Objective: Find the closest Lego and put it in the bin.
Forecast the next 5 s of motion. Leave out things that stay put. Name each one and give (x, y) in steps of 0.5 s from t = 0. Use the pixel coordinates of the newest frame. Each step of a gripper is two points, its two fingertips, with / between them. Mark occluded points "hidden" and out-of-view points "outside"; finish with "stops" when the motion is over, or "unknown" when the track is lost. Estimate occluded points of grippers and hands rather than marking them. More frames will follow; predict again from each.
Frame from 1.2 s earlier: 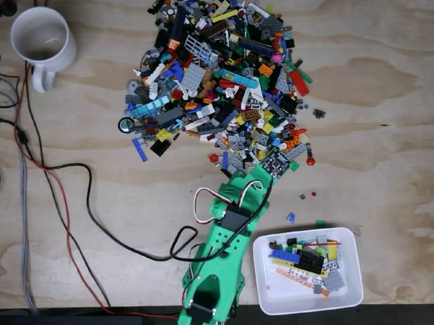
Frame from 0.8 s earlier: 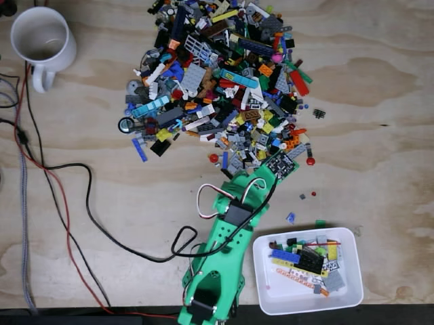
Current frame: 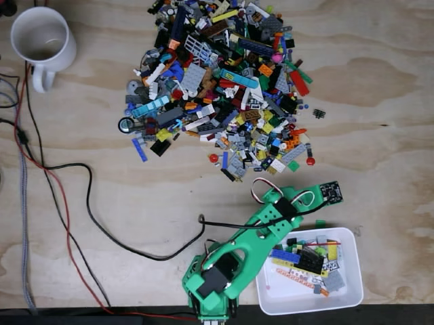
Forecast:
gripper: (282, 210)/(271, 211) (291, 209)/(281, 210) (299, 204)/(290, 204) (304, 199)/(298, 199) (302, 201)/(296, 201) (299, 202)/(293, 202) (298, 200)/(294, 200) (306, 190)/(302, 190) (322, 241)/(317, 240) (324, 255)/(312, 251) (273, 178)/(264, 183)

